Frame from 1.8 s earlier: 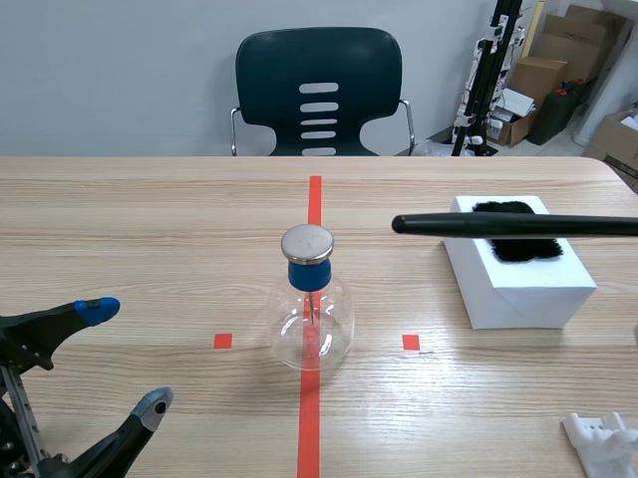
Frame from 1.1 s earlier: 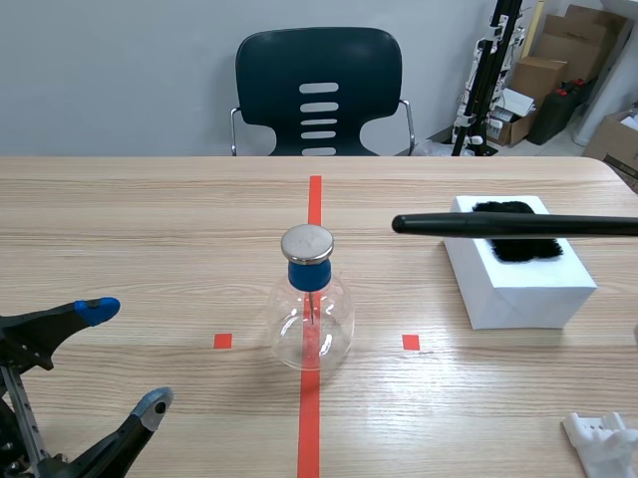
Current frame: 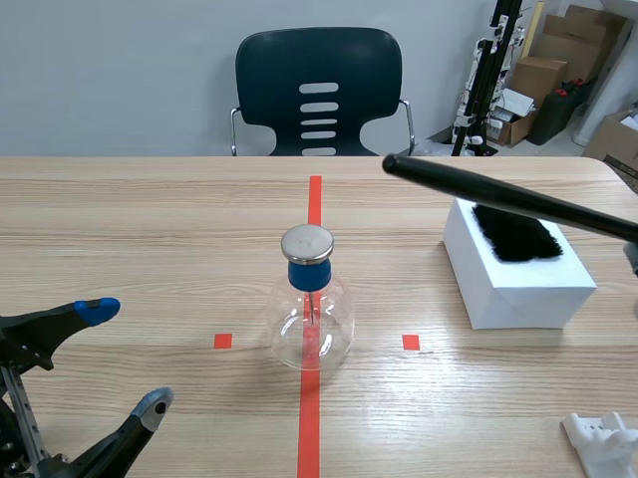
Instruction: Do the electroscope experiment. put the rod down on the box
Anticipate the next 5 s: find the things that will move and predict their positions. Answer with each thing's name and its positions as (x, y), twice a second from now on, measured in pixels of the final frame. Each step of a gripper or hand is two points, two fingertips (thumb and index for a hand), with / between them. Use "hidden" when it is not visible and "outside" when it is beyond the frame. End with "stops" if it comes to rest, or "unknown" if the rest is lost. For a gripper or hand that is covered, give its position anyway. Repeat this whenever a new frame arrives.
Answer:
black rubber rod: (538, 205) (482, 289) (489, 322) (496, 355) (503, 388) (468, 392) (447, 425) (430, 449) (419, 463) (412, 468) (411, 471)
robot's right gripper: outside (589, 306)/(592, 290) (627, 365)/(625, 349) outside (636, 426)/(633, 410) (592, 430)/(589, 414) (567, 440)/(566, 425) (549, 474)/(547, 459) outside/(535, 465) outside/(528, 465) outside/(529, 474)

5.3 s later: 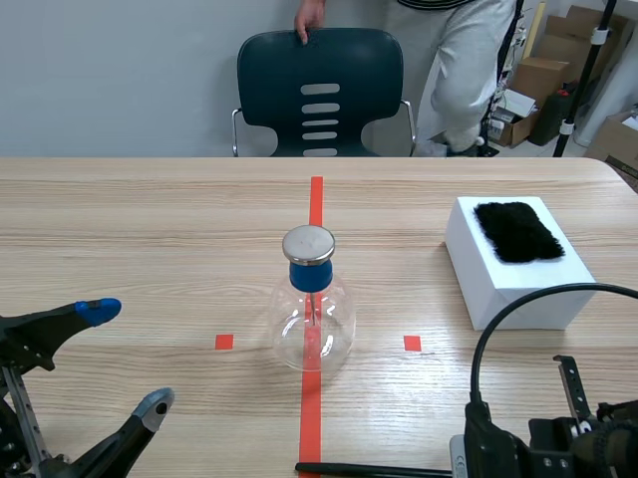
dark green chair: (320, 96) (355, 98) (390, 100) (391, 101) (384, 100) (359, 104) stops
hand on the left: (304, 43)/(312, 35) (311, 35)/(315, 39) (318, 27)/(318, 43) (221, 42)/(216, 55) (21, 118)/(12, 133) outside outside (1, 108)/(8, 122) outside outside outside
hand on the right: outside outside (427, 22)/(440, 40) (427, 57)/(419, 43) (379, 40)/(362, 50) (296, 62)/(273, 84) (287, 75)/(270, 88) (255, 99)/(250, 111) (230, 121)/(238, 134) (213, 117)/(221, 128) (200, 84)/(211, 94)
robot's right gripper: outside/(529, 474) outside/(524, 453) outside/(520, 411) outside/(511, 421) outside/(515, 382) (518, 468)/(534, 344) stops

